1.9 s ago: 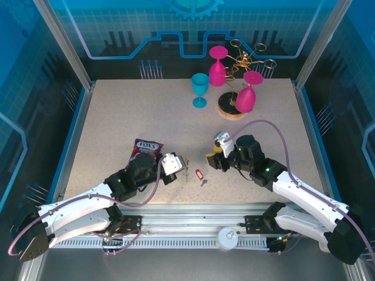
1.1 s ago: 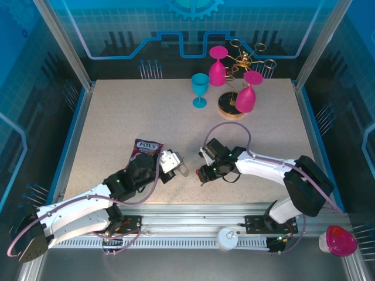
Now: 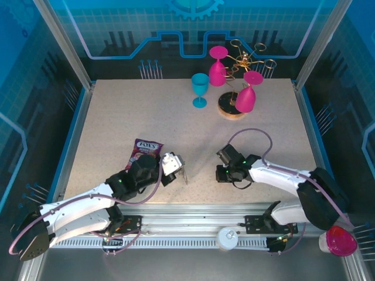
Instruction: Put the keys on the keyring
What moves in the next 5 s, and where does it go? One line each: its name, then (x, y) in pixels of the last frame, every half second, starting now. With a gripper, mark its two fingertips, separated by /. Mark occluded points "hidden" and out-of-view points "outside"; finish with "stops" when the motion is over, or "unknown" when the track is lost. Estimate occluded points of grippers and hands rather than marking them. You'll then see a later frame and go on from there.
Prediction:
key with red tag: hidden (221, 179) hidden hidden (222, 178) (222, 178) (223, 178) (222, 173) (221, 168) (219, 166) (212, 177)
robot's right gripper: (219, 177)/(222, 177) (223, 176)/(231, 174) (221, 175)/(222, 175) (218, 174)/(222, 174) (224, 174)/(232, 173) (229, 176)/(237, 181) (226, 177)/(230, 183) (225, 177)/(226, 180) (226, 177)/(226, 178) (224, 164)/(224, 164) (215, 172)/(221, 173)

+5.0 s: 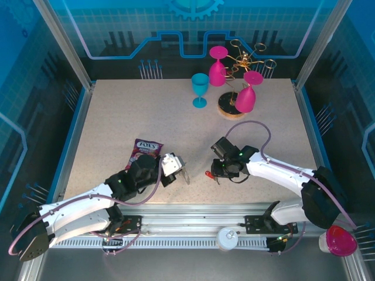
robot's right gripper: (215, 172)/(221, 173) (214, 173)/(224, 174) (214, 172)/(222, 173) (218, 174)/(220, 175) (214, 175)/(222, 175) (212, 179)/(219, 179) (216, 179)/(217, 179) (210, 174)/(211, 174) (210, 175)/(210, 175) (208, 176)/(211, 176) (209, 173)/(210, 173)

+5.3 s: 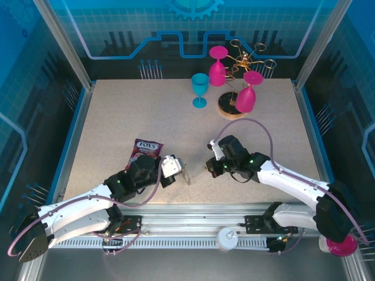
key with red tag: (207, 168) (199, 173) (195, 172) (192, 170) (192, 167) stops
robot's right gripper: (207, 165)/(208, 165) (200, 171)/(201, 170) (194, 168)/(194, 168) (191, 167)/(191, 167) (191, 163)/(191, 163) (190, 162)/(193, 157) (196, 162)/(197, 153) (191, 163)/(191, 157) (189, 164)/(189, 159) (191, 164)/(192, 159) (192, 162)/(192, 162)

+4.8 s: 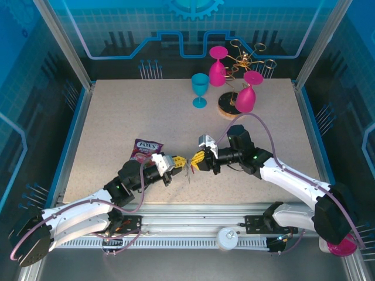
large metal keyring holder: (188, 172) (179, 173) (195, 172) (192, 170) (186, 173) (185, 169) (190, 169) (191, 169) (192, 170) (187, 172) (187, 169)

